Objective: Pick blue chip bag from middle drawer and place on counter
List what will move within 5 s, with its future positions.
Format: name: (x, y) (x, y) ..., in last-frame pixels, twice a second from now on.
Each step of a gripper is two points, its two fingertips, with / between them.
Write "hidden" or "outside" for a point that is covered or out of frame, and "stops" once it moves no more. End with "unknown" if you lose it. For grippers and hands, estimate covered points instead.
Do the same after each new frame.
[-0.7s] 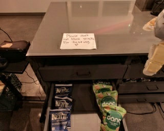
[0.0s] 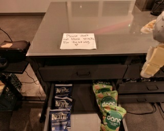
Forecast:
robot gripper: (141, 31)/(143, 76) (126, 47)/(127, 90) (110, 64)/(110, 104) (100, 75)/(100, 114) (97, 79)/(99, 118) (92, 84)/(95, 122) (87, 88)/(91, 124) (82, 92)/(86, 126) (76, 94)/(79, 126) (71, 96)/(73, 126) (68, 99)/(69, 128)

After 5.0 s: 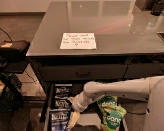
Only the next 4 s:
blue Kettle chip bag: (60, 123) (60, 123) (60, 123) (60, 123) (60, 123) (60, 123) (61, 122) (62, 120) (65, 113)
robot gripper: (68, 99)/(69, 128) (68, 101)/(69, 128) (68, 103)/(68, 128) (67, 106)/(67, 125) (65, 108)/(64, 124) (65, 110)/(64, 122) (65, 111)/(63, 120) (66, 109)/(65, 116) (70, 103)/(69, 109)

